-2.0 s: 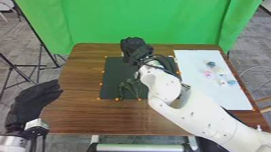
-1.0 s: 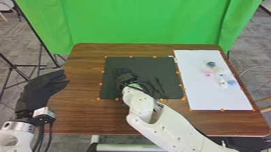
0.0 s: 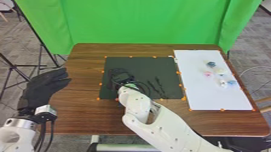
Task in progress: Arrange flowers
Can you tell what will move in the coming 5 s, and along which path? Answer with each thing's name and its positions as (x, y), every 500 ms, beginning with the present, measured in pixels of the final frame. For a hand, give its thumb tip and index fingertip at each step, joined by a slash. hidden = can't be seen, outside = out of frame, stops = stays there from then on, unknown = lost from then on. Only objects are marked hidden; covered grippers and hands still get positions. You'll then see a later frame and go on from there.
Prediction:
left black-gloved robot hand: (59, 87)/(71, 79) (58, 88)/(70, 80) (55, 92)/(67, 84) (49, 103)/(61, 96) (51, 103)/(63, 96) (51, 103)/(63, 96) (52, 103)/(64, 96) (53, 103)/(65, 96) (53, 103)/(65, 95) (51, 103)/(63, 95) (50, 103)/(62, 95)
right black-gloved robot hand: (110, 89)/(108, 85) (111, 88)/(107, 83) (114, 82)/(111, 75) (132, 66)/(136, 57) (183, 71)/(189, 62) (208, 78)/(215, 70) (216, 83)/(222, 77) (218, 86)/(222, 80) (216, 86)/(220, 81) (212, 77)/(213, 72) (208, 69)/(206, 64)

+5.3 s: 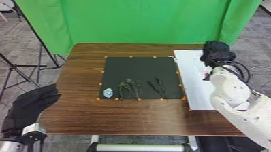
white daisy flower: hidden (141, 55) (127, 58) hidden hidden hidden (116, 82) stops
left black-gloved robot hand: (50, 103)/(61, 95) (54, 100)/(66, 93) (59, 97)/(71, 90) (61, 93)/(73, 85) (62, 91)/(75, 84) (63, 90)/(75, 83) (62, 92)/(74, 84) (58, 96)/(70, 88) (55, 101)/(66, 94) stops
right black-gloved robot hand: (205, 64)/(201, 59) (153, 61)/(150, 55) (125, 65)/(122, 59) (113, 77)/(110, 72) (116, 82)/(114, 77) (117, 83)/(114, 77) (118, 81)/(116, 73) (121, 76)/(120, 67) (127, 68)/(128, 58) (174, 65)/(176, 56) (201, 72)/(205, 65)

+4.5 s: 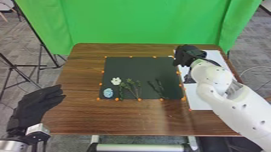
cream white rose: hidden hidden hidden hidden (221, 72) (222, 73) (223, 75) (223, 76) hidden hidden (225, 76)
right black-gloved robot hand: (174, 65)/(176, 56) (201, 72)/(205, 65) (208, 74)/(211, 67) (215, 78)/(219, 70) (222, 82)/(226, 75) (224, 84)/(227, 78) (225, 85)/(228, 79) (226, 83)/(227, 77) (212, 74)/(211, 69) (181, 65)/(178, 61) (142, 69)/(139, 63)

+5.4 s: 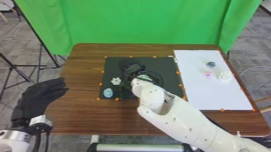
left black-gloved robot hand: (57, 97)/(69, 89) (63, 92)/(75, 84) (65, 88)/(78, 80) (65, 88)/(77, 79) (64, 89)/(77, 81) (64, 90)/(77, 82) (62, 93)/(74, 86) (57, 99)/(69, 91) (57, 100)/(69, 93) (58, 100)/(70, 92) (60, 99)/(72, 91)
right black-gloved robot hand: (124, 76)/(121, 70) (125, 78)/(122, 73) (126, 81)/(124, 76) (126, 82)/(124, 77) (127, 82)/(124, 76) (127, 80)/(123, 73) (126, 75)/(124, 67) (141, 64)/(142, 55) (179, 64)/(182, 55) (199, 70)/(203, 62) (205, 76)/(208, 69)

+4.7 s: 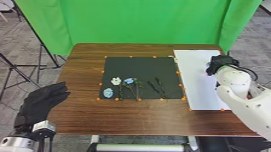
pink flower: (208, 74) hidden hidden hidden hidden hidden hidden hidden hidden (138, 81) (138, 81)
left black-gloved robot hand: (58, 100)/(70, 92) (61, 98)/(73, 90) (60, 99)/(73, 91) (60, 100)/(72, 92) (60, 99)/(71, 91) (60, 96)/(72, 88) (61, 95)/(73, 87) (61, 95)/(74, 87) (62, 95)/(74, 87) (62, 96)/(74, 88) (59, 99)/(71, 91)
right black-gloved robot hand: (207, 73)/(210, 65) (204, 77)/(206, 71) (194, 71)/(194, 66) (182, 63)/(180, 58) (166, 62)/(163, 58) (144, 74)/(141, 69) (139, 80)/(137, 75) (138, 82)/(136, 78) (138, 82)/(135, 77) (138, 81)/(135, 73) (156, 68)/(159, 60)

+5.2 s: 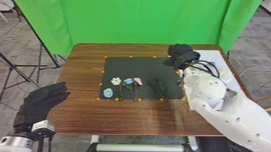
cream white rose: (225, 76) hidden hidden hidden hidden (222, 73) (197, 65) (167, 56) (147, 69) (151, 74) (152, 73)
right black-gloved robot hand: (163, 63)/(169, 54) (206, 72)/(211, 64) (219, 76)/(224, 68) (217, 76)/(222, 70) (218, 79)/(222, 72) (220, 77)/(222, 70) (198, 70)/(197, 62) (169, 62)/(167, 53) (149, 75)/(147, 66) (152, 79)/(150, 70) (153, 79)/(151, 70)

